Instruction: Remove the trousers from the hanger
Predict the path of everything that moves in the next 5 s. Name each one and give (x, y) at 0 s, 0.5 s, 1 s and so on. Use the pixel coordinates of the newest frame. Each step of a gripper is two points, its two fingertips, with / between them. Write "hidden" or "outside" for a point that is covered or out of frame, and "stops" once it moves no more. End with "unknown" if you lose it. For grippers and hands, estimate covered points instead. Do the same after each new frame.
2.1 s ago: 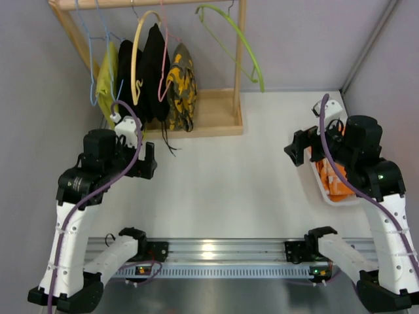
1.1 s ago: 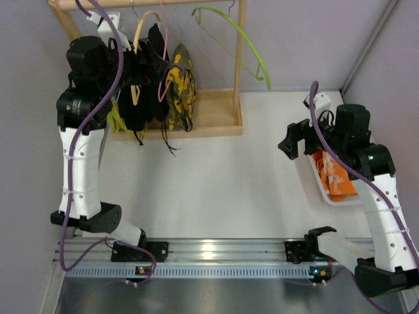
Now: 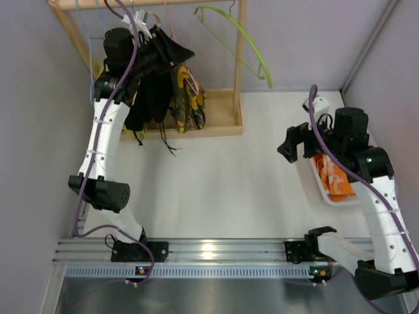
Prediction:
yellow camouflage trousers: (187, 93) (185, 86) (187, 88) (189, 89) (188, 85) (190, 85) (197, 96) (203, 99) (195, 90) (193, 86) (192, 84)
pink wire hanger: (181, 51) (178, 52) (180, 52) (181, 51) (183, 54) (186, 58) (190, 66) (194, 69) (190, 67) stops
robot's left gripper: (185, 58)/(193, 54) (187, 53)/(189, 49) (189, 50)/(189, 49) (191, 48)/(191, 47) (192, 35)/(192, 34) (193, 52)/(193, 51) (201, 69)/(201, 69) (205, 68)/(205, 67) (202, 58)/(202, 57) stops
robot's right gripper: (278, 149)/(299, 139) (277, 148)/(298, 139) (277, 148)/(297, 139) (275, 148)/(295, 140) (274, 148)/(294, 140) (270, 140)/(288, 129) (235, 132)/(253, 114) (207, 152)/(226, 135) (201, 147)/(221, 131) (193, 135)/(213, 119) (211, 114)/(223, 107)

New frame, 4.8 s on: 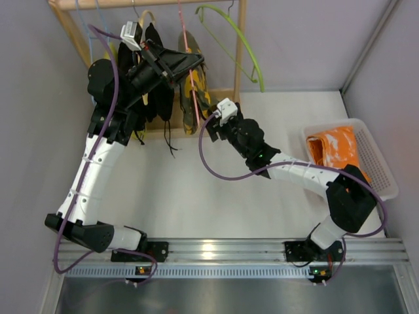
yellow camouflage trousers: (194, 84) (189, 84) (189, 85) (189, 84) (199, 84) (223, 97) (235, 99) (244, 81) (282, 64) (357, 123) (393, 164)
pink wire hanger: (189, 64) (189, 64) (188, 64) (188, 64) (187, 68) (197, 87) (203, 110) (202, 124) (203, 133) stops
robot's left gripper: (202, 57)/(202, 56) (201, 56)/(201, 55) (200, 54)/(200, 53) (200, 54)/(199, 53) (195, 57)/(195, 56) (205, 83)/(205, 82) (208, 114)/(209, 114) (207, 126)/(208, 125) (206, 140)/(206, 140) stops
robot's right gripper: (206, 122)/(222, 111) (203, 112)/(220, 99) (191, 125)/(209, 110) (200, 117)/(203, 115) (215, 101)/(215, 101) (244, 74)/(245, 74) (248, 62)/(248, 61) (265, 33)/(265, 32) (308, 2)/(308, 2) outside outside

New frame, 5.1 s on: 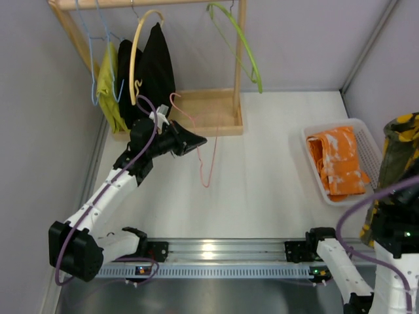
yellow camouflage trousers: (397, 169) (360, 132) (366, 136) (356, 132) (350, 138) (344, 146) (341, 148) stops
pink wire hanger: (204, 133) (204, 133) (204, 133) (205, 133) (205, 129) (204, 121) (203, 106) (194, 78) (189, 52) (192, 45) (194, 45)
robot's left gripper: (205, 140)/(206, 140) (205, 140)/(206, 140) (206, 140)/(206, 140) (206, 141)/(207, 140) (207, 135)/(207, 135) (206, 132)/(206, 131) (204, 120)/(205, 120) (195, 98)/(196, 98) (192, 61)/(193, 61) (195, 50)/(196, 50) (194, 53)/(195, 53)
robot's right gripper: outside outside outside (402, 85)/(402, 85) (382, 95)/(383, 95) (351, 147)/(352, 147) (329, 165)/(350, 162) (331, 148)/(359, 143) (329, 137)/(358, 133) (326, 133)/(354, 129) (319, 132)/(347, 124)

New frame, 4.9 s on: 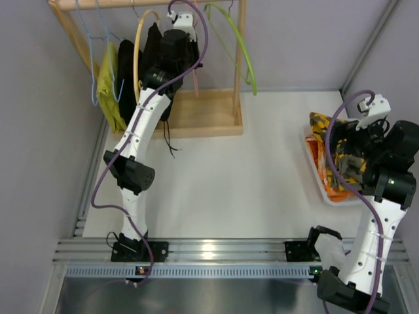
pink wire hanger: (195, 43) (192, 51) (187, 56) (189, 60) (185, 60) (188, 64) (192, 61) (208, 46) (212, 33) (212, 38) (220, 43)
robot's left gripper: (195, 52)/(196, 52) (195, 61)/(196, 61) (189, 62)/(190, 62) (196, 74)/(197, 74) (198, 76)/(198, 76) (198, 81)/(205, 80) (188, 88)/(211, 87) (162, 86)/(186, 90) (164, 94)/(187, 100) (164, 100)/(187, 106) (167, 121)/(188, 128)
robot's right gripper: (322, 133)/(350, 127) (314, 117)/(330, 109) (231, 97)/(242, 86) (191, 111)/(204, 103) (196, 116)/(198, 115) (205, 118)/(205, 118) (215, 121)/(215, 121) (231, 104)/(231, 104) (228, 77)/(228, 77) (229, 89)/(229, 89) (230, 108)/(250, 103)

